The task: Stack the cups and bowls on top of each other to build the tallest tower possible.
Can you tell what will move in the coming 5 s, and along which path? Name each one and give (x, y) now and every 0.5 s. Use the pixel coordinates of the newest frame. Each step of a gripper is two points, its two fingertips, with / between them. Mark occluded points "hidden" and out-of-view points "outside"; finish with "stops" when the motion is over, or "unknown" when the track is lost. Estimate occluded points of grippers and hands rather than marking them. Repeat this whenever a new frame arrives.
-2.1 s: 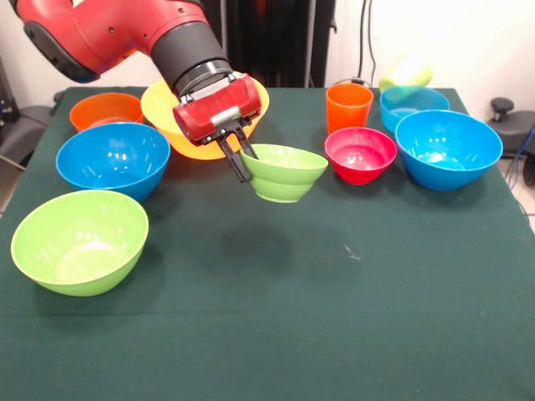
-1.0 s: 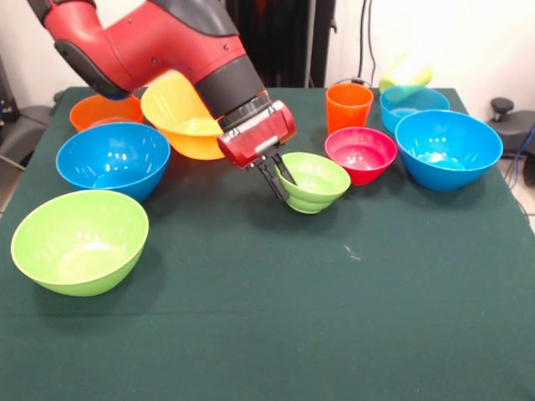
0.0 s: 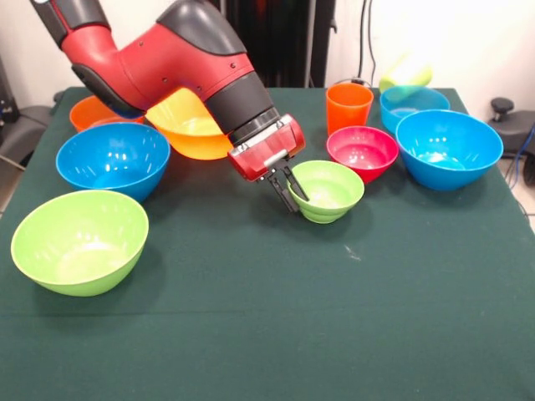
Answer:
small green bowl: (325, 190) (320, 196) (310, 209) (312, 216) (311, 217) (311, 220) (309, 225) (312, 233) (315, 241) (315, 246) (273, 247)
gripper: (306, 204)/(306, 204) (300, 210)/(300, 210) (288, 224)/(288, 224) (289, 231)/(289, 231) (288, 232)/(288, 232) (288, 234)/(288, 234) (284, 240)/(284, 240) (288, 249)/(288, 249) (291, 257)/(291, 257) (289, 261)/(289, 261) (272, 270)/(246, 281)

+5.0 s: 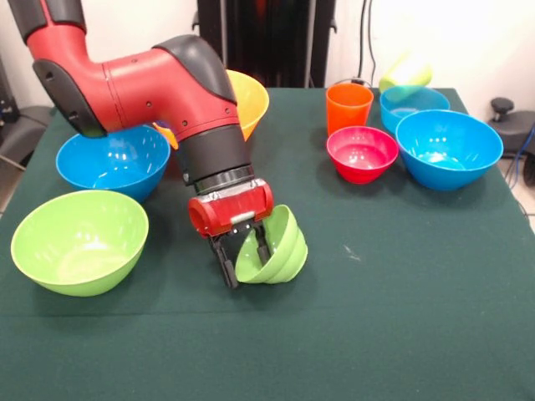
small green bowl: (273, 247) (258, 246) (248, 250) (247, 253) (247, 253) (247, 253) (247, 253) (248, 252) (251, 247) (254, 243) (260, 244)
gripper: (273, 270)/(247, 281) (260, 271)/(233, 282) (245, 270)/(217, 280) (233, 265)/(204, 274) (242, 244)/(212, 253) (250, 242)/(221, 251) (235, 240)/(206, 248) (236, 240)/(208, 248) (255, 245)/(228, 254) (265, 246)/(237, 256) (290, 236)/(261, 249)

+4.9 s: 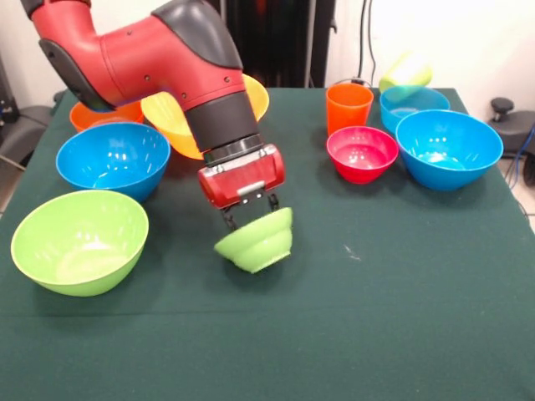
small green bowl: (257, 240) (271, 263) (284, 262) stops
gripper: (283, 239)/(255, 251) (318, 220)/(289, 235) (340, 208)/(310, 225) (355, 207)/(327, 224) (335, 194)/(305, 208) (287, 167)/(255, 178) (298, 182)/(272, 193) (272, 184)/(246, 193) (253, 183)/(226, 191) (243, 185)/(215, 192) (239, 184)/(212, 192)

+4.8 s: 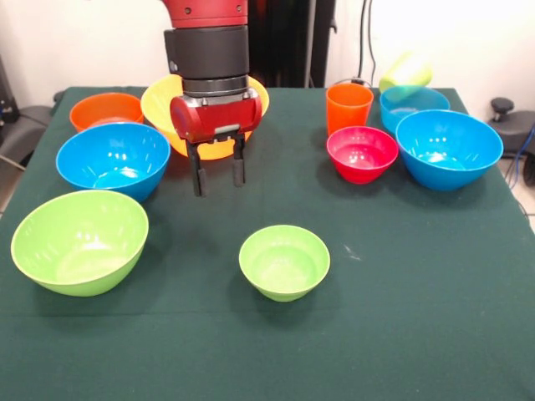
gripper: (240, 184)/(213, 192) (236, 182)/(209, 190) (234, 174)/(206, 182) (229, 166)/(201, 175) (236, 167)/(208, 176) (237, 167)/(210, 176) (241, 167)/(213, 176) (266, 167)/(240, 178) (271, 167)/(245, 178) (286, 165)/(260, 176) (315, 162)/(291, 174)

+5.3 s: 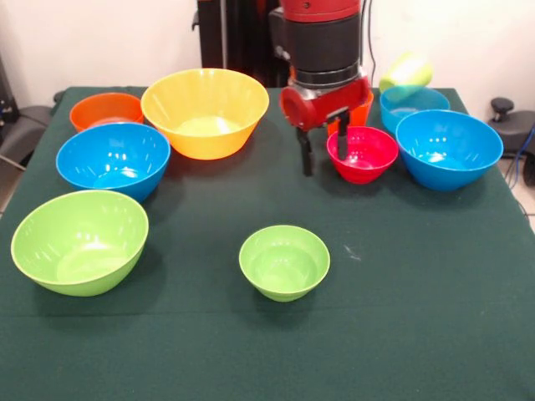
gripper: (338, 160)/(315, 172) (392, 152)/(369, 165) (410, 149)/(386, 162) (408, 149)/(383, 161) (419, 146)/(394, 159) (422, 144)/(397, 157) (422, 147)/(397, 160) (419, 149)/(395, 162) (405, 127)/(383, 140) (402, 125)/(379, 137) (396, 117)/(373, 130)

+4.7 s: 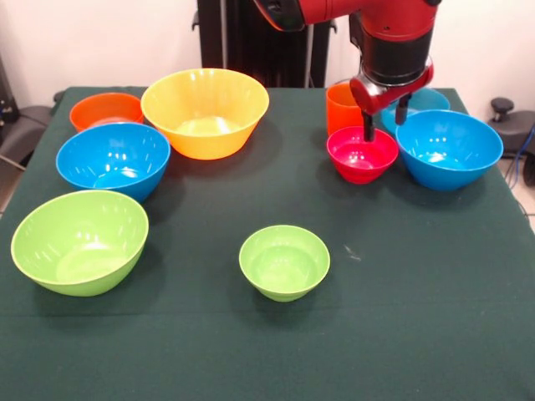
gripper: (401, 124)/(378, 137) (392, 111)/(369, 123) (383, 98)/(360, 110) (383, 88)/(361, 101) (398, 99)/(377, 112) (418, 115)/(399, 129) (414, 111)/(396, 124) (404, 111)/(386, 123) (398, 110)/(381, 122) (399, 110)/(381, 122) (391, 115)/(391, 115)

